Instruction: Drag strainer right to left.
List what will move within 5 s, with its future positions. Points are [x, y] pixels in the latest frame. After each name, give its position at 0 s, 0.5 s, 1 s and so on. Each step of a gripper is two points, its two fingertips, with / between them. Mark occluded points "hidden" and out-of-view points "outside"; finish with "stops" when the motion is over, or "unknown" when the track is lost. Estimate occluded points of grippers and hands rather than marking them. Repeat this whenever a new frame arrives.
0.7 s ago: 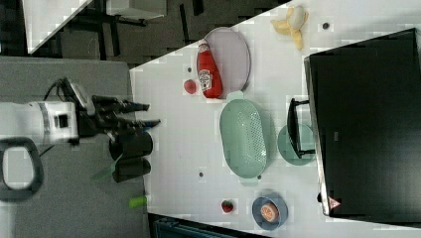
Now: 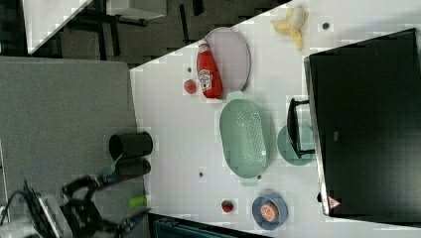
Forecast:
green strainer: [245, 138] [245, 138] [245, 138] [245, 138] [242, 139] [238, 140] [228, 142] [215, 144] [204, 144] [193, 144] [183, 144]
robot gripper: [117, 178]/[151, 209] [168, 157]/[190, 187] [218, 137]/[230, 165] [248, 121]/[254, 146] [242, 124]/[246, 149] [235, 127]/[238, 152] [224, 130]/[227, 154] [211, 133]/[214, 156] [201, 133]/[203, 156] [192, 132]/[194, 154] [184, 131]/[186, 152]

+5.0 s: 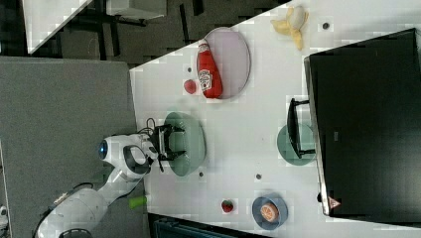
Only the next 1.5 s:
robot gripper: [185, 131]/[186, 152] [180, 137]/[181, 159] [167, 139]/[170, 161] [133, 125]/[140, 151]

